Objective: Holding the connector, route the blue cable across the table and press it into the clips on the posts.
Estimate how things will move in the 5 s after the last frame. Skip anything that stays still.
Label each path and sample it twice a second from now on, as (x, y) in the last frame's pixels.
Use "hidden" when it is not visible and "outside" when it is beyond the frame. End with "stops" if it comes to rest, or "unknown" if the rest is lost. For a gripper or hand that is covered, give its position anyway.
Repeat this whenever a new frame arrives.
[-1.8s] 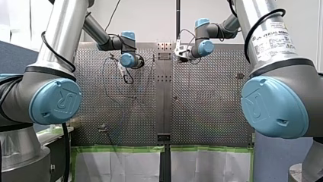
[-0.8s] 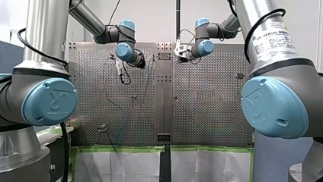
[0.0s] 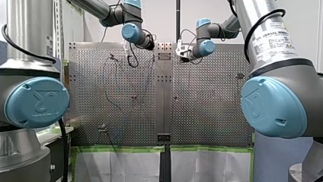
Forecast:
robot's left gripper: (153, 44) (161, 47) (164, 52) (163, 54) (166, 58) (166, 56) (167, 58) (168, 60) (166, 60) (164, 61) (162, 58)

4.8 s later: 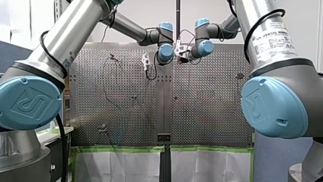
blue cable: (126, 93) (126, 93) (126, 94) (127, 94) (128, 94) (130, 94) (131, 94) (132, 93) (133, 93) stops
robot's left gripper: (163, 61) (161, 53) (163, 59) (162, 67) (164, 86) (163, 102) (170, 101) (173, 101) (172, 99) stops
robot's right gripper: (180, 60) (180, 64) (180, 70) (183, 78) (186, 85) (189, 90) (192, 93) (193, 96) (193, 99) stops

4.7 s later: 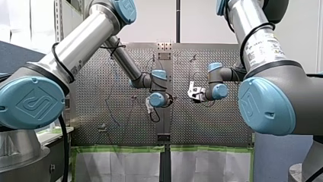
robot's left gripper: (171, 99) (170, 98) (168, 103) (166, 99) (168, 102) (169, 97) (170, 94) (176, 88) (186, 94) (187, 103) (191, 107)
robot's right gripper: (194, 100) (194, 98) (196, 96) (198, 95) (198, 95) (199, 96) (200, 96) (201, 96) (205, 96) stops

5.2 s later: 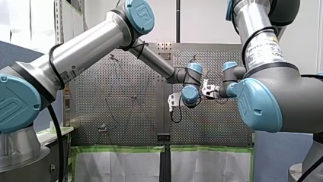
robot's left gripper: (193, 103) (192, 96) (192, 91) (190, 99) (187, 99) (188, 102) (189, 102) (189, 98) (189, 85) (190, 79) (189, 74)
robot's right gripper: (206, 96) (206, 96) (206, 96) (207, 96) (207, 96) (207, 96) (207, 96) (208, 96) (211, 91) (209, 88) (209, 74)

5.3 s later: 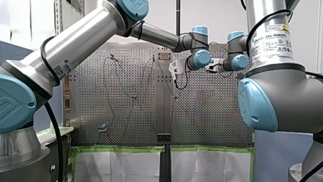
robot's left gripper: (187, 67) (188, 60) (191, 53) (185, 58) (183, 58) (184, 62) (185, 64) (186, 67) (186, 65) (188, 57) (192, 52)
robot's right gripper: (208, 69) (207, 62) (208, 57) (211, 57) (214, 56) stops

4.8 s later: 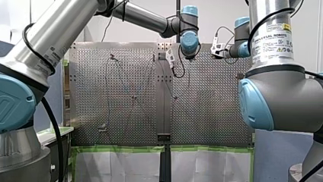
robot's left gripper: (191, 54) (195, 46) (190, 36) (178, 29) (169, 28) (167, 37) (168, 49) (169, 57) (167, 57) (168, 71) (158, 89)

